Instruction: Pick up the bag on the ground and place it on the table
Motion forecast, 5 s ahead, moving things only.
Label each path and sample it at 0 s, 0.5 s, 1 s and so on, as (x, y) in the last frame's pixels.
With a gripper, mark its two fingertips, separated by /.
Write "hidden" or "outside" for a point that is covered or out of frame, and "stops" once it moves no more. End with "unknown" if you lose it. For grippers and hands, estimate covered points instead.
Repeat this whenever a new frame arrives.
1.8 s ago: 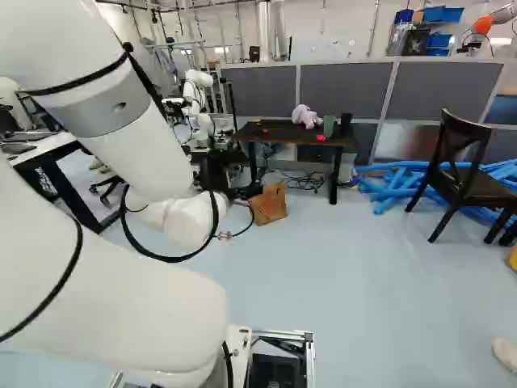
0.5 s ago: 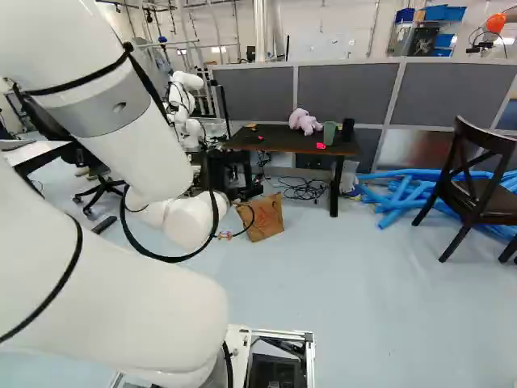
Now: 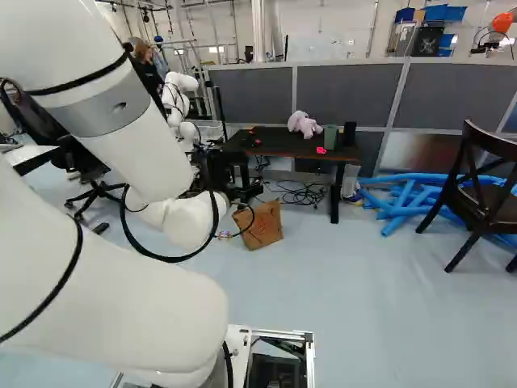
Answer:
brown paper bag: (259, 225) (271, 234) (278, 245) (277, 255) (277, 260) stops
black robot gripper: (262, 191)/(254, 185) (262, 191)/(254, 185) (262, 191)/(254, 185) (262, 191)/(254, 185) (264, 188)/(256, 183) (265, 185)/(257, 179) (267, 184)/(259, 178) (270, 186)/(262, 180) (273, 191)/(265, 186) (275, 197)/(268, 191) (277, 204)/(270, 197)

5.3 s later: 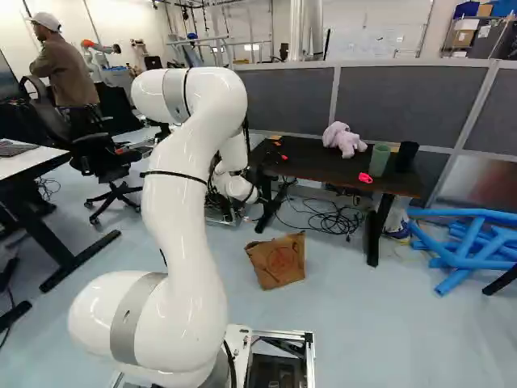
black robot gripper: (279, 209)/(271, 201) (279, 218)/(274, 209) (280, 224)/(275, 214) (279, 228)/(276, 218) (278, 236)/(277, 225) (277, 242)/(277, 231) (276, 247)/(277, 236) (274, 253)/(277, 242) (273, 256)/(275, 248) (272, 254)/(273, 249) (270, 250)/(271, 247)

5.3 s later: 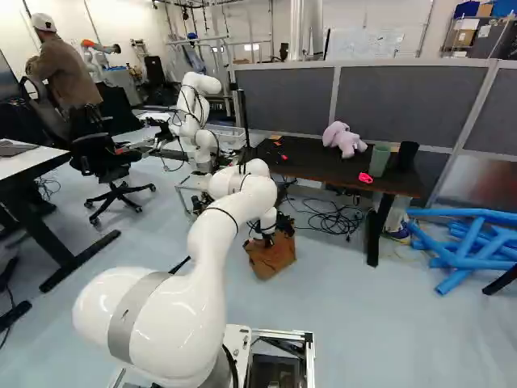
brown paper bag: (271, 253) (268, 254) (266, 256) (266, 256) (266, 254) (266, 254) (266, 256) (265, 257) (264, 258) stops

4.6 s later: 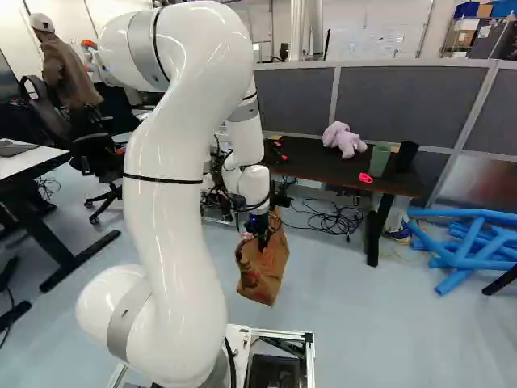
brown paper bag: (263, 259) (261, 260) (258, 259) (259, 254) (260, 250) (261, 242) (263, 232) (263, 220) (261, 208) (259, 199) (257, 192)
black robot gripper: (262, 253)/(263, 251) (260, 254)/(261, 251) (258, 253)/(258, 251) (259, 248)/(260, 245) (260, 242)/(261, 240) (261, 236)/(263, 233) (263, 225)/(265, 223) (264, 213)/(266, 210) (262, 200)/(263, 198) (260, 190)/(261, 188) (257, 181)/(260, 178)

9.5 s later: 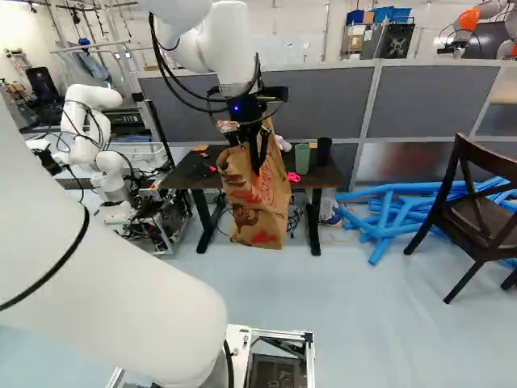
brown paper bag: (256, 188) (256, 188) (256, 188) (256, 188) (255, 188) (255, 188) (255, 188) (258, 185) (262, 177) (268, 176) (270, 178)
black robot gripper: (256, 175)/(258, 173) (256, 175)/(258, 173) (256, 175)/(258, 173) (256, 175)/(258, 173) (256, 175)/(258, 173) (256, 175)/(258, 173) (256, 175)/(258, 173) (259, 172)/(261, 169) (263, 165)/(265, 163) (268, 162)/(270, 160) (269, 165)/(271, 162)

